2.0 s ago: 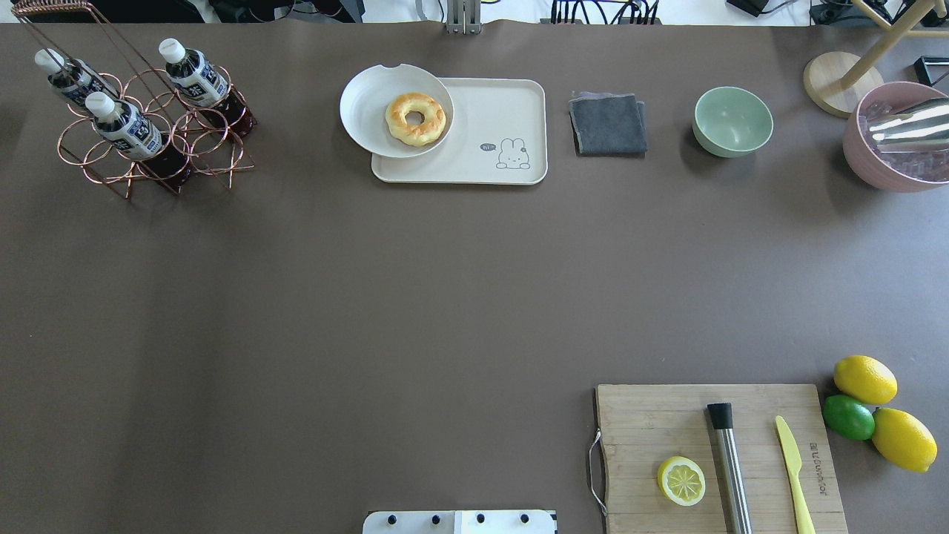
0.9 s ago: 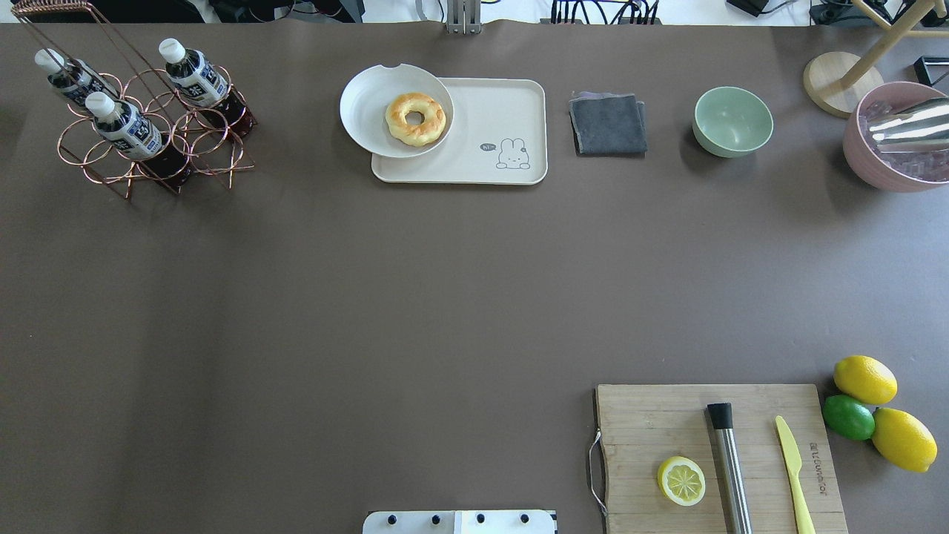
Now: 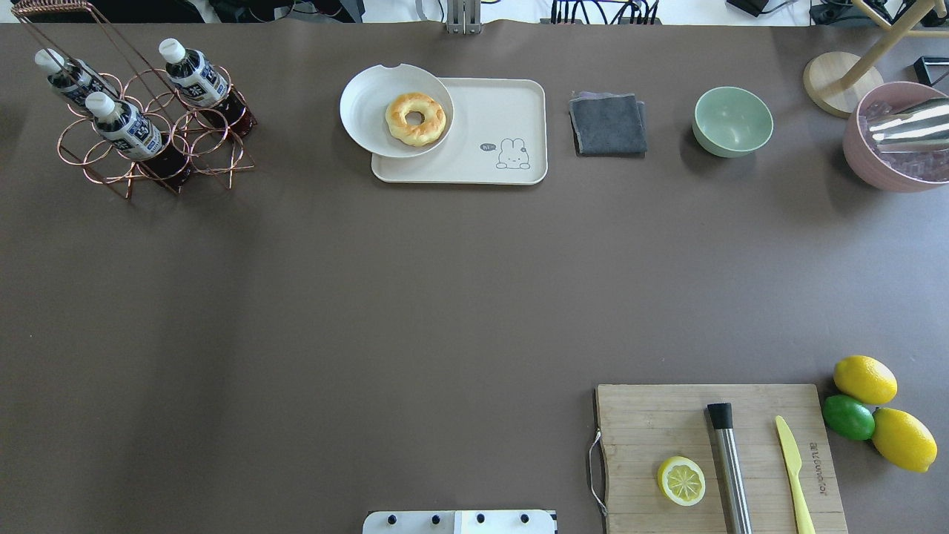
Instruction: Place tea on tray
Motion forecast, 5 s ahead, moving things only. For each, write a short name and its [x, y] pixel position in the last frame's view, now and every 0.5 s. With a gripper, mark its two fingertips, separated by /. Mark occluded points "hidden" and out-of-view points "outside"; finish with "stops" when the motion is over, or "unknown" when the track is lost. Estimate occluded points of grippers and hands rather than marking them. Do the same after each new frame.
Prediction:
robot's left gripper: outside outside outside outside outside/[1, 95] outside/[64, 97] [50, 90]/[108, 94] [71, 87]/[120, 90] [79, 91]/[126, 94] [92, 98]/[135, 102] [89, 101]/[132, 105]

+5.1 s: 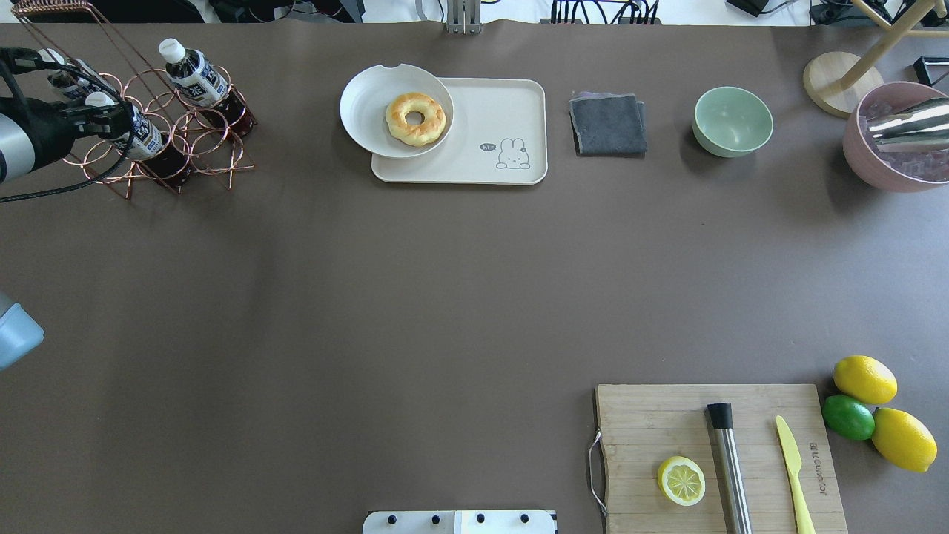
tea bottle with white cap: [142, 142] [141, 141] [135, 131] [109, 106] [90, 89] [154, 114] [330, 194] [421, 242] [456, 270] [466, 277] [466, 277]
robot's left gripper: [89, 102]/[131, 106] [91, 103]/[128, 106] [94, 95]/[116, 97] [57, 53]/[81, 56] [4, 20]/[29, 23] [100, 45]/[123, 50] [311, 140]/[333, 149] [435, 223]/[457, 234] [453, 244]/[474, 255] [455, 243]/[478, 254] [431, 221]/[495, 249]

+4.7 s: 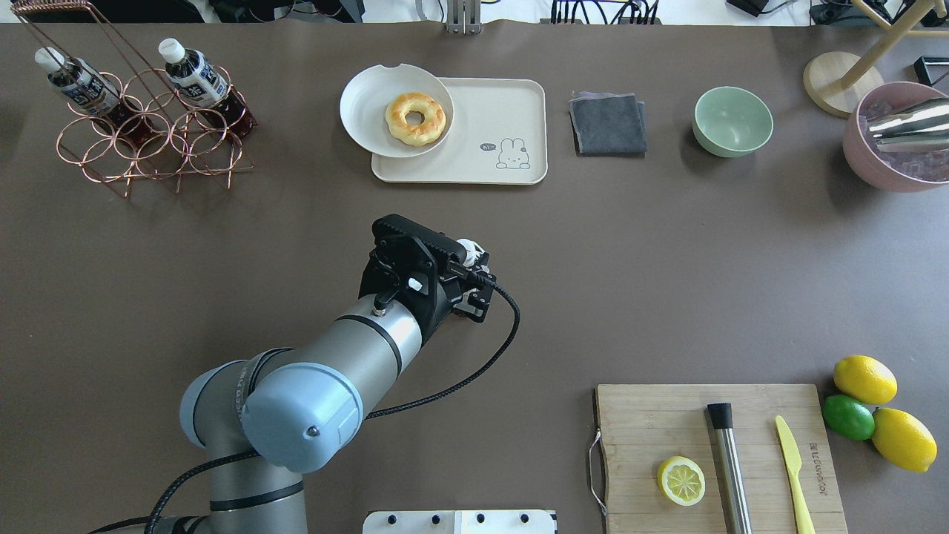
tea bottle with white cap: [466, 277] [466, 277] [466, 277] [466, 277] [466, 277] [466, 277] [466, 277] [466, 277] [466, 277] [466, 272] [466, 244]
robot's left gripper: [448, 238]/[485, 256] [420, 208]/[486, 236] [313, 189]/[374, 217] [99, 194]/[156, 213] outside outside stops
robot's right gripper: outside outside [908, 164]/outside [738, 144]/[790, 135] [532, 178]/[593, 167] [447, 234]/[514, 216] [440, 258]/[504, 238] [432, 262]/[495, 242] [434, 265]/[492, 247] [436, 263]/[490, 246] [452, 237]/[475, 230]

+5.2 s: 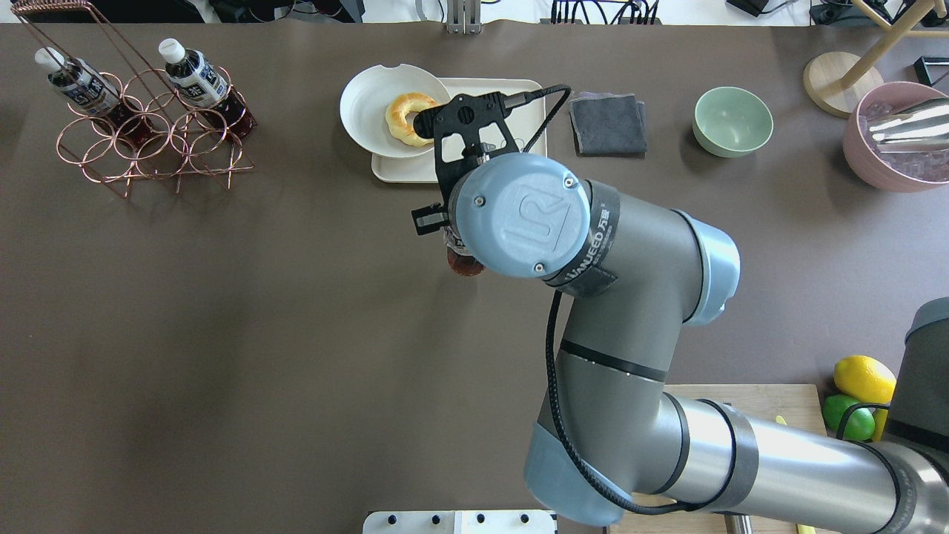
tea bottle with white cap: [466, 233] [483, 153] [499, 89] [518, 82] [521, 88] [519, 95] stops
robot's right gripper: [453, 210]/[477, 203] [482, 110]/[507, 104] [488, 47]/[510, 44] [510, 38]/[531, 34] [514, 49]/[535, 45] [512, 57]/[532, 53] [497, 59]/[537, 53] [502, 45]/[560, 43] [596, 50]/[656, 48] [716, 74]/[777, 68] [796, 92]/[861, 87]

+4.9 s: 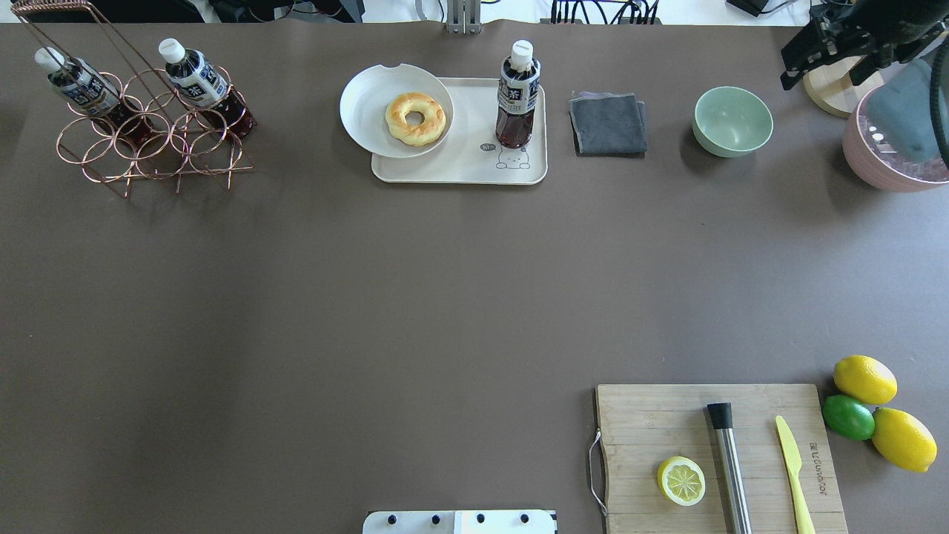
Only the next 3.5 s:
robot's right gripper: [783, 84]/[847, 80] [923, 172]/outside outside outside outside stops

